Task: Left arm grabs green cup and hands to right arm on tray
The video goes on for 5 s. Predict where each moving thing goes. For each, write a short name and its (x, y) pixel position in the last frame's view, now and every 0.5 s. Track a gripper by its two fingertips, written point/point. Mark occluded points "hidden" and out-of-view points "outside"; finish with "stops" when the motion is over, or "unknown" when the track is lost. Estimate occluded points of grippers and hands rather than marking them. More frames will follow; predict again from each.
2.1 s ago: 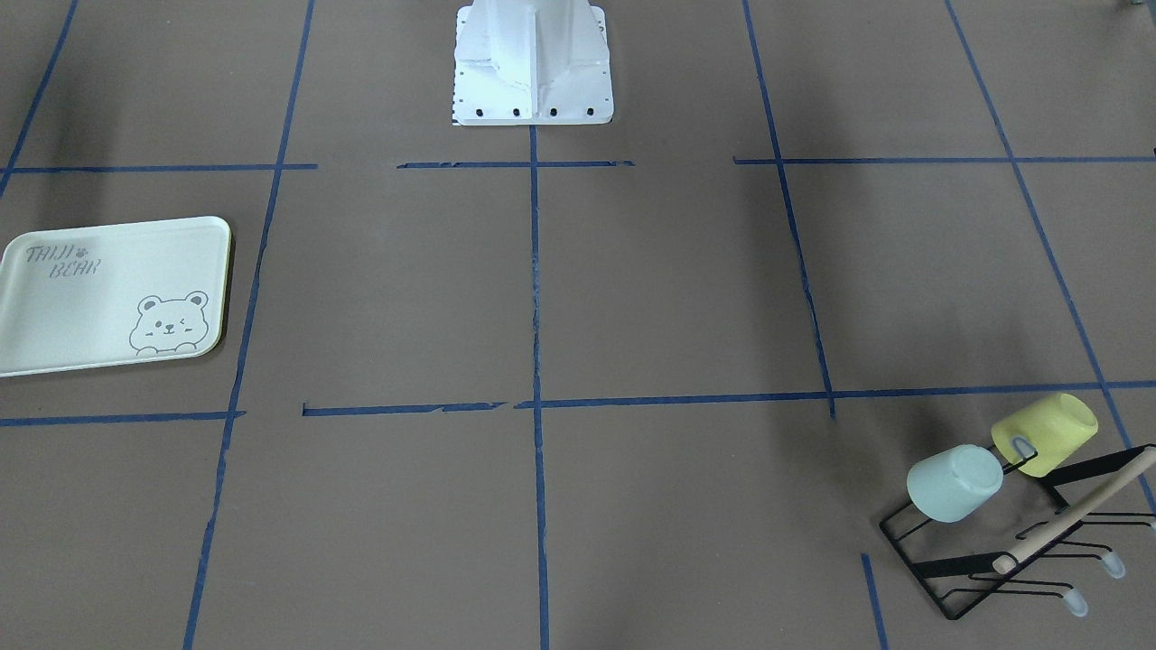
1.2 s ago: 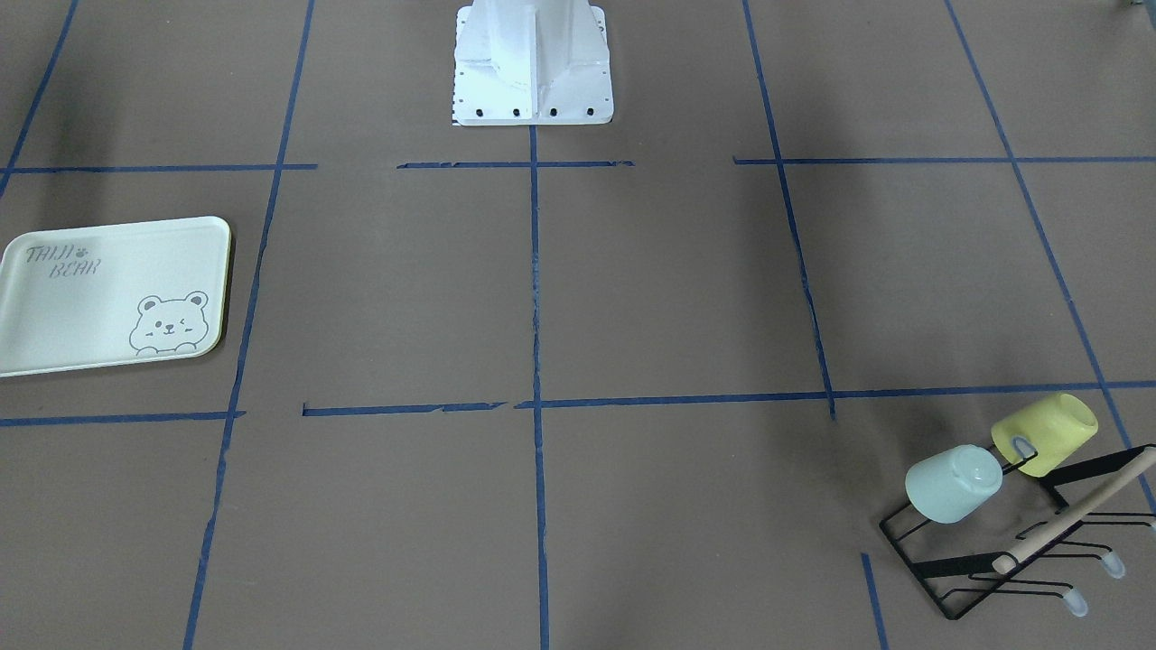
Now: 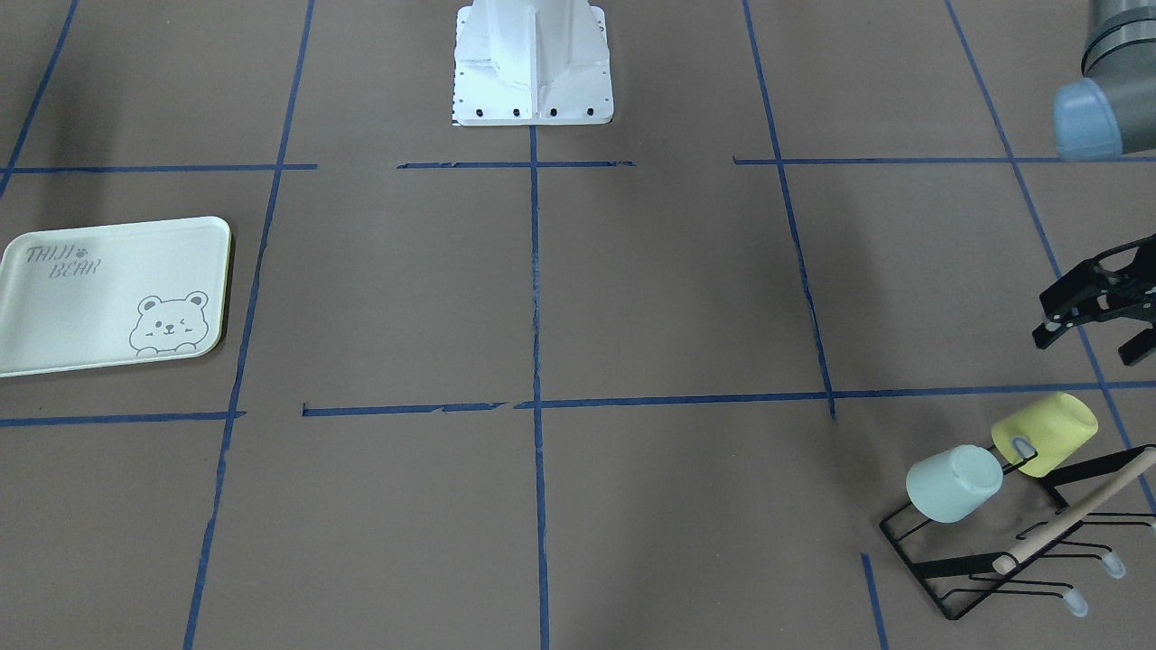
pale green cup: (954, 484) (954, 484) (954, 485) (954, 486) (952, 487) (959, 493) (961, 469) (962, 433) (963, 398) (895, 372) (794, 330)
robot's left gripper: (1096, 382)/(1015, 369) (1053, 470)/(967, 465) (1015, 490)/(935, 486) (999, 482)/(921, 479) (998, 481)/(922, 478) (994, 486)/(939, 484) (1028, 490)/(970, 488) (1071, 440)/(1013, 438) (1036, 383)/(986, 385) (935, 366)/(896, 370) (816, 339)/(784, 341)
robot's right gripper: outside outside outside outside outside outside outside outside outside (10, 230)/outside (257, 237)/(208, 262)

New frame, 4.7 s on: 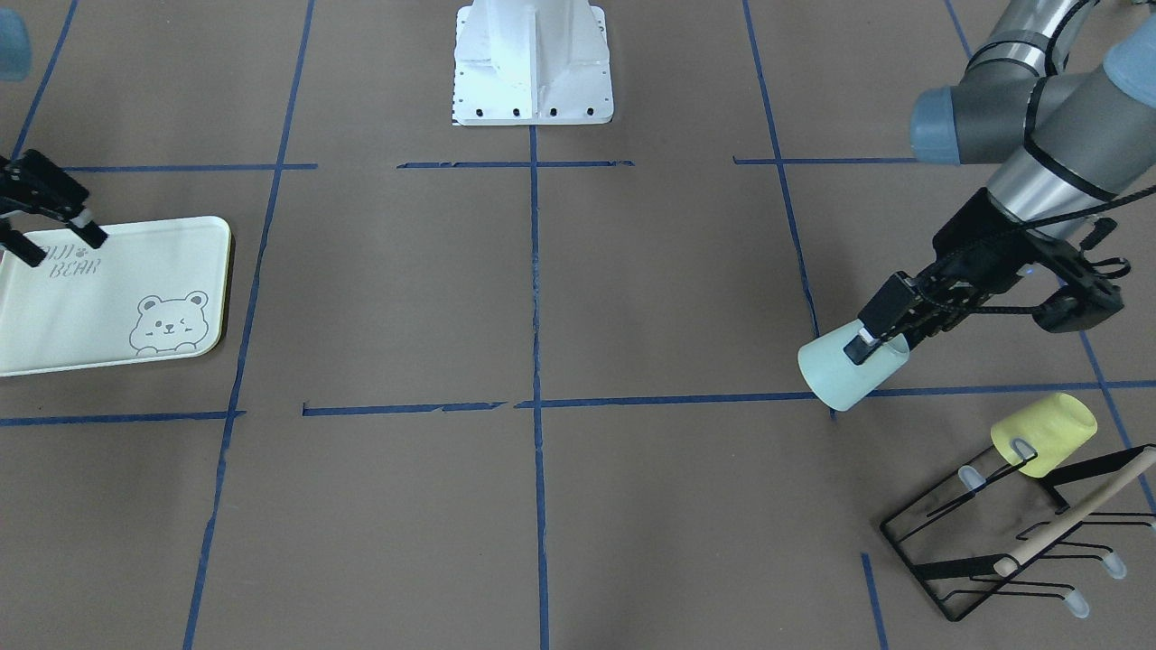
pale green cup: (853, 363) (750, 304) (653, 246) (630, 186) (608, 126) (590, 80) (580, 70) (571, 59) (564, 52) (564, 58) (564, 64)
robot's left gripper: (893, 356)/(857, 360) (754, 313)/(725, 311) (679, 246)/(659, 235) (632, 170)/(617, 144) (618, 123)/(609, 93) (611, 101)/(603, 70) (603, 92)/(594, 63) (592, 79)/(583, 51) (584, 72)/(574, 44) stops
robot's right gripper: (99, 244)/(40, 262) (359, 206)/(314, 239) (466, 96)/(444, 152) (495, 17)/(488, 87) (521, 0)/(516, 73) outside/(532, 70) outside/(546, 66) outside/(550, 64) outside/(554, 66) (568, 27)/(564, 57) (567, 37)/(564, 52)

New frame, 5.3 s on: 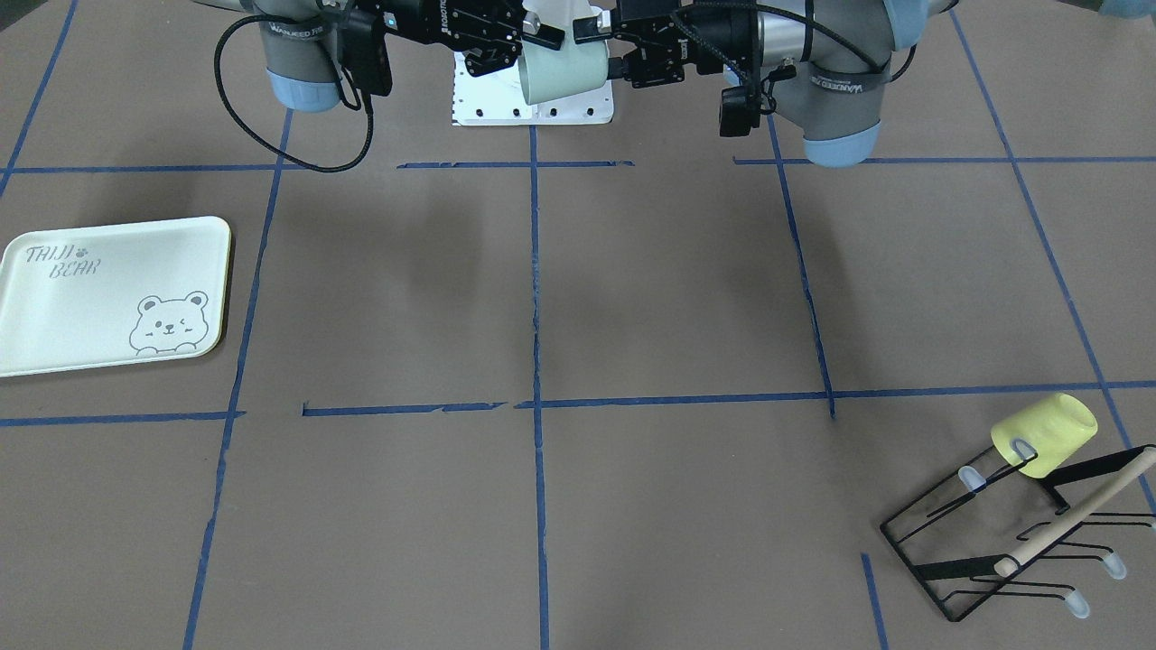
pale green cup: (564, 67) (546, 110) (529, 154) (452, 187) (317, 210) (181, 234) (118, 251) (81, 265) (45, 279) (63, 303) (63, 303)
robot's left gripper: (589, 74)/(576, 34) (604, 112)/(592, 74) (629, 220)/(603, 198) (715, 306)/(663, 303) (863, 313)/(790, 312) (1085, 278)/(1005, 265) outside outside stops
robot's right gripper: (564, 45)/(563, 49) (562, 48)/(561, 52) (554, 107)/(552, 111) (488, 218)/(485, 220) (354, 244)/(349, 245) (217, 240)/(212, 241) (112, 235)/(107, 236) (90, 260)/(85, 261) (71, 282)/(66, 283) (86, 287)/(68, 290) (111, 268)/(49, 278)

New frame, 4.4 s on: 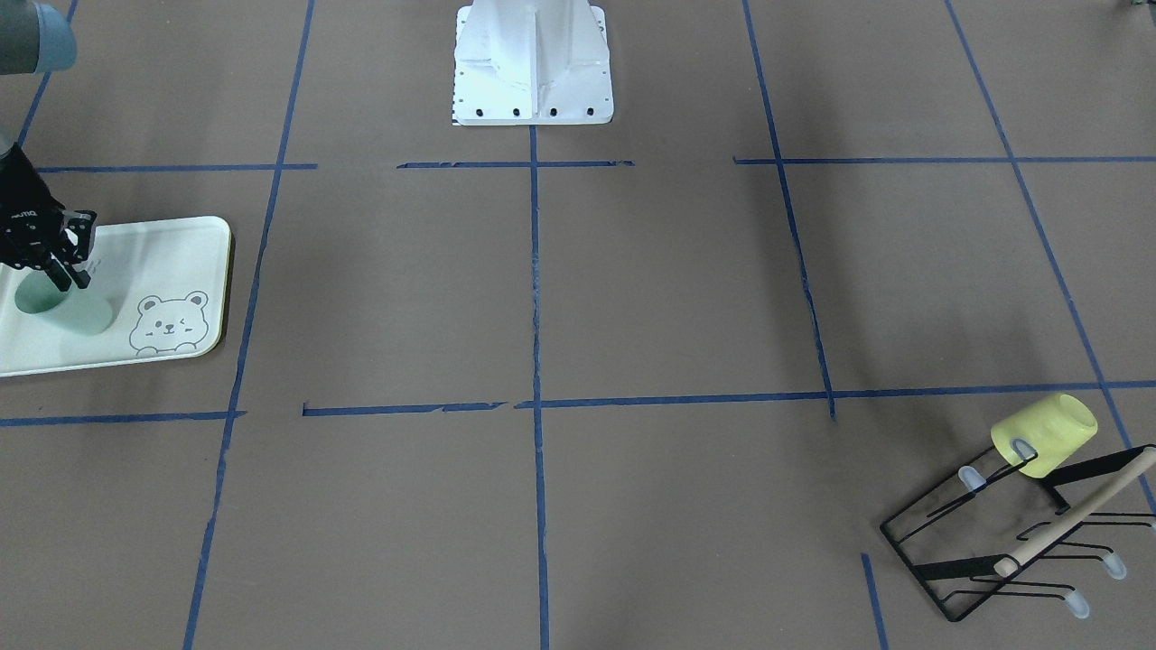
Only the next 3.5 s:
robot's right gripper: (80, 288)/(70, 290) (111, 272)/(52, 282) (44, 226)/outside outside outside outside outside outside

